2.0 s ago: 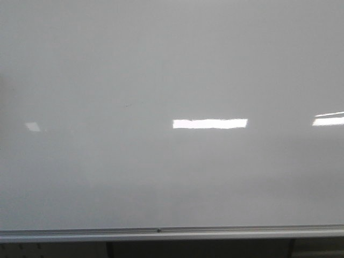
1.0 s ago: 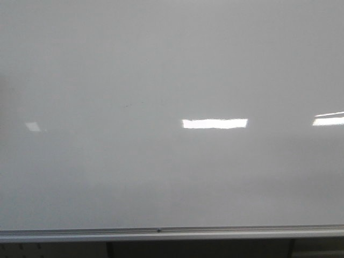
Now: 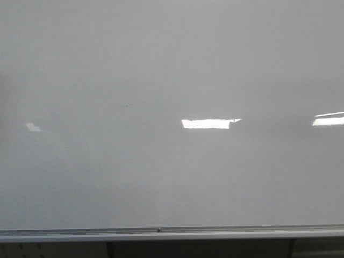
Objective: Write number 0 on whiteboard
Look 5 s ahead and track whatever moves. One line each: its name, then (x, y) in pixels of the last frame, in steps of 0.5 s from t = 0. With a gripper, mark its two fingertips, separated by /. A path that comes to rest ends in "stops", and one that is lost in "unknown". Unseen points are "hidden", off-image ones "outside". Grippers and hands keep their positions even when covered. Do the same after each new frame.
black-tipped whiteboard marker wrapped in tape: hidden hidden hidden hidden hidden hidden hidden (71, 137) (115, 111) (117, 109) (117, 108)
left gripper: outside outside outside outside outside outside outside (74, 168)/(79, 157) (113, 160)/(123, 143) (114, 159)/(125, 142) (115, 157)/(125, 141)
right gripper: outside outside outside outside outside outside outside outside outside (187, 20)/(206, 42) (122, 47)/(147, 72)

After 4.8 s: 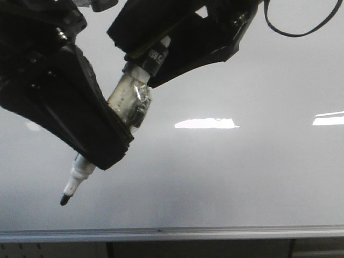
black-tipped whiteboard marker wrapped in tape: (117, 109) (118, 106) (140, 127) (218, 133) (306, 89) (298, 19) (288, 11) (277, 19) (271, 25) (280, 16) (272, 3)
left gripper: (114, 159)/(125, 142) (116, 155)/(126, 140) (129, 148)/(140, 130) (138, 143)/(150, 122) (137, 142)/(148, 122) (134, 142)/(146, 122) stops
right gripper: (119, 44)/(147, 77) (125, 50)/(148, 66) (144, 72)/(164, 82) (214, 85)/(232, 90) (301, 78)/(317, 82) outside outside outside (270, 0)/(280, 0) (273, 0)/(285, 0) outside

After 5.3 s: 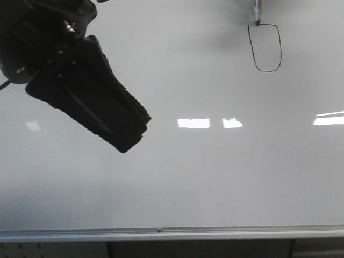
black-tipped whiteboard marker wrapped in tape: (260, 1) (231, 2) (228, 9) (245, 44) (183, 18) (181, 19) (176, 40) (103, 90) (23, 78) hidden hidden
left gripper: (134, 142)/(145, 122) (135, 141)/(146, 121) (151, 122)/(157, 111) (191, 63)/(173, 99) (200, 49)/(184, 86) (195, 59)/(187, 81) (181, 82)/(176, 98) (97, 125)/(100, 115) (24, 106)/(23, 99) outside outside

